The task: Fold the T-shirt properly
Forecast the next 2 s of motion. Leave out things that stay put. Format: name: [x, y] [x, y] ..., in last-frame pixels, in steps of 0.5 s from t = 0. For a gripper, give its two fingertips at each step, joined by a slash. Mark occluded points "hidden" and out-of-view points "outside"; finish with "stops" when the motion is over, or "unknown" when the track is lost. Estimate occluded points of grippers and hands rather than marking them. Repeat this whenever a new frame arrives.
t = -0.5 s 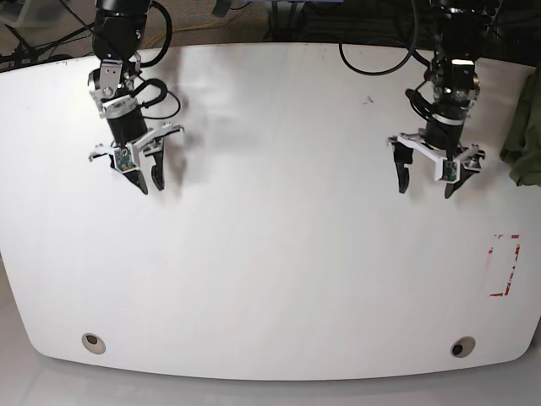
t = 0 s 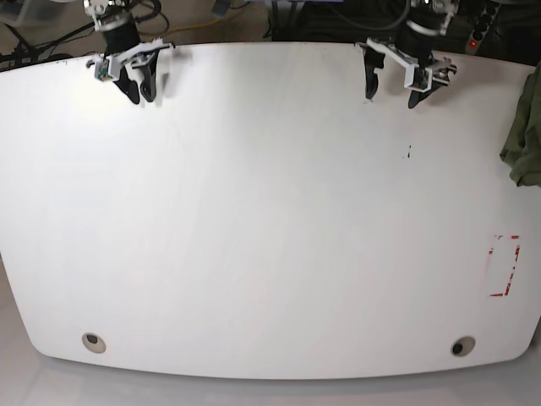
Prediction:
robot's left gripper: [411, 105]/[375, 97] [406, 14]/[372, 5] outside outside [404, 3]/[379, 2]
robot's right gripper: [146, 105]/[134, 106] [139, 25]/[127, 26] outside outside [200, 15]/[191, 14]

